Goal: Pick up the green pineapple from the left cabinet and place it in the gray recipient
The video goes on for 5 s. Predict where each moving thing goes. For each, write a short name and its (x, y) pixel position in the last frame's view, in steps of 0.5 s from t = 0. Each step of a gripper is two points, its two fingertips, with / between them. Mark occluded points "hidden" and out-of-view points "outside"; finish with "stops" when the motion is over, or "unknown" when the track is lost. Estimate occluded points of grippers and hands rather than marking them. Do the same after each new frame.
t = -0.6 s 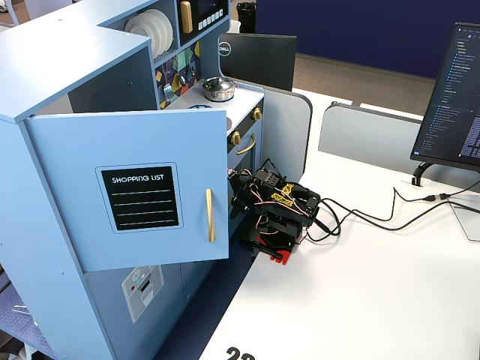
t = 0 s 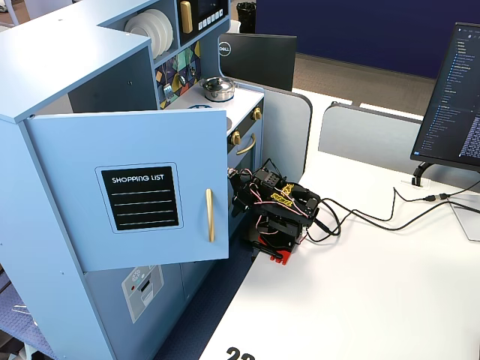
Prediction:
black robot gripper: (232, 216)/(234, 216) (208, 215)/(211, 208) (184, 215)/(189, 200) (174, 212)/(178, 196) (172, 208)/(176, 195) (169, 205)/(173, 194) (190, 158)/(194, 148) (187, 122)/(193, 114) (187, 133)/(196, 122) (194, 153)/(203, 142) (223, 203)/(226, 201)

